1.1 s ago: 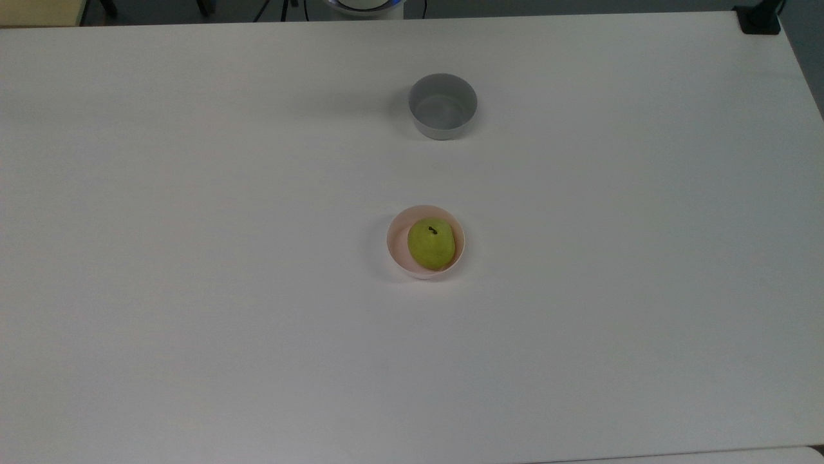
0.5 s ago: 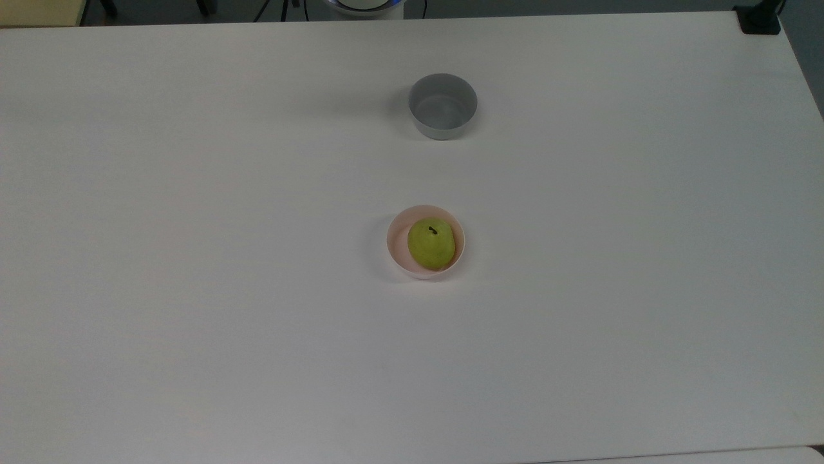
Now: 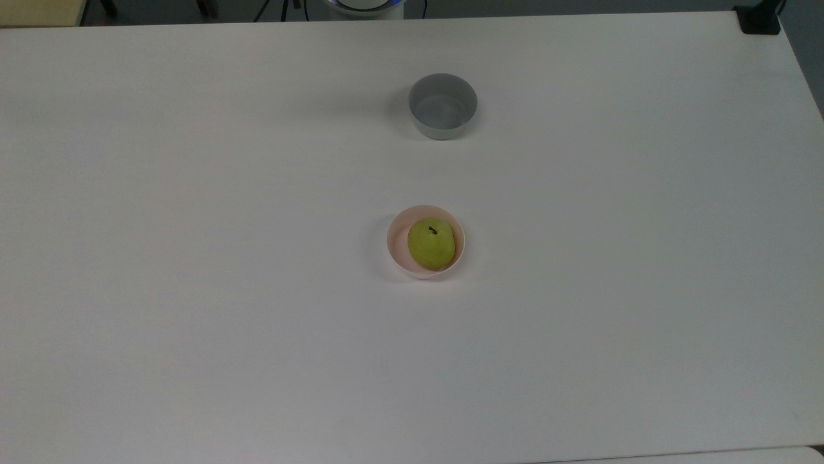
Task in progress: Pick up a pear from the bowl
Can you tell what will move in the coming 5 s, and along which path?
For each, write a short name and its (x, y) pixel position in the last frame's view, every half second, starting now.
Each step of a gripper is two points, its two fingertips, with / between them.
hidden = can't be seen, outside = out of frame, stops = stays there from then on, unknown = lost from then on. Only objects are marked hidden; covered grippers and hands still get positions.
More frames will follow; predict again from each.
green pear: (431, 244) (431, 244) (431, 244) (431, 244) (431, 244) (432, 244) (434, 244) (432, 241) (414, 207) (373, 148) (316, 96)
gripper: (219, 17)/(294, 8) (255, 53)/(326, 38) (325, 125)/(394, 116) (376, 199)/(440, 194) (402, 228)/(462, 221) (402, 242)/(458, 236) (416, 247)/(454, 242) (415, 247)/(453, 242) (396, 212)/(437, 207) (347, 140)/(392, 137) (283, 95)/(332, 90)

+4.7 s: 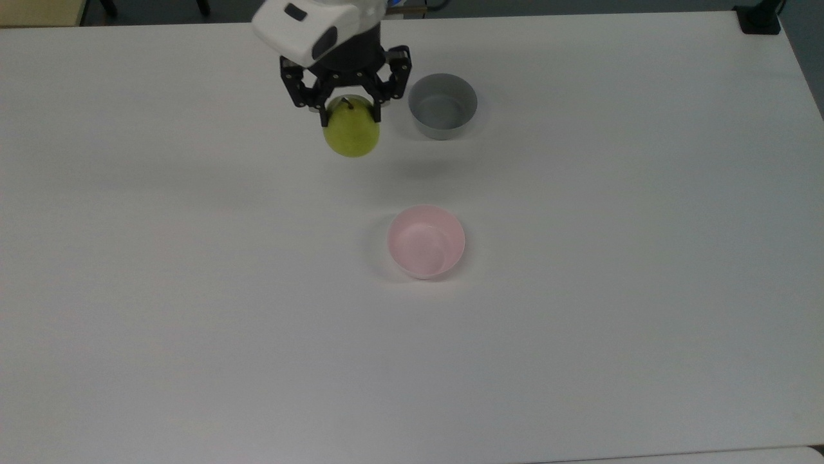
green pear: (352, 126) (289, 73) (250, 78) (217, 93) (223, 158) (222, 188) (224, 197) stops
gripper: (323, 122)/(370, 118) (260, 68)/(310, 62) (223, 61)/(272, 53) (191, 95)/(237, 86) (201, 158)/(242, 153) (199, 190)/(238, 188) (202, 197)/(240, 194) (185, 193)/(242, 189) (177, 157)/(238, 153) (184, 79)/(250, 76) (214, 3)/outside

